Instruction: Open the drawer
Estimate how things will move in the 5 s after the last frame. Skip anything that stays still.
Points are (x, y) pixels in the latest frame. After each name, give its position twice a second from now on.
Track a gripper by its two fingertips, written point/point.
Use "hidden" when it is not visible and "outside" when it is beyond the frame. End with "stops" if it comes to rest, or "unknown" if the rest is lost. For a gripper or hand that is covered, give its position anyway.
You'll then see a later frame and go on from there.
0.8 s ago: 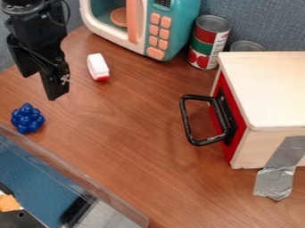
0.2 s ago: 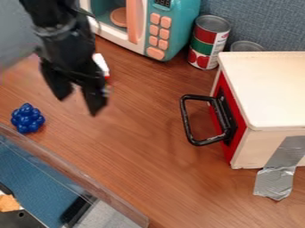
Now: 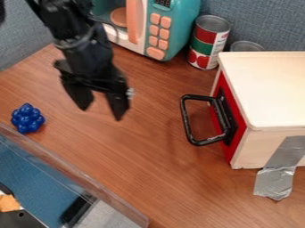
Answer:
red-fronted wooden drawer: (264, 118) (264, 118) (264, 118) (264, 118) (264, 118) (250, 118) (228, 118) (208, 118) (197, 119) (194, 121) (192, 122)
white and brown plush toy: hidden hidden hidden hidden hidden (249, 111) (230, 111) (212, 111) (201, 111) (195, 113) (191, 115)
blue cloth: hidden hidden hidden hidden hidden hidden (226, 111) (217, 111) (206, 111) (199, 113) (195, 115)
black robot gripper: (84, 110)/(118, 120) (130, 122)/(168, 126) (155, 123)/(193, 123) (163, 126)/(195, 126) (181, 132)/(190, 131) (163, 130)/(173, 130) (141, 128)/(151, 128) (122, 126)/(132, 126) (110, 126)/(121, 126) (101, 130)/(122, 130) (95, 132)/(122, 133)

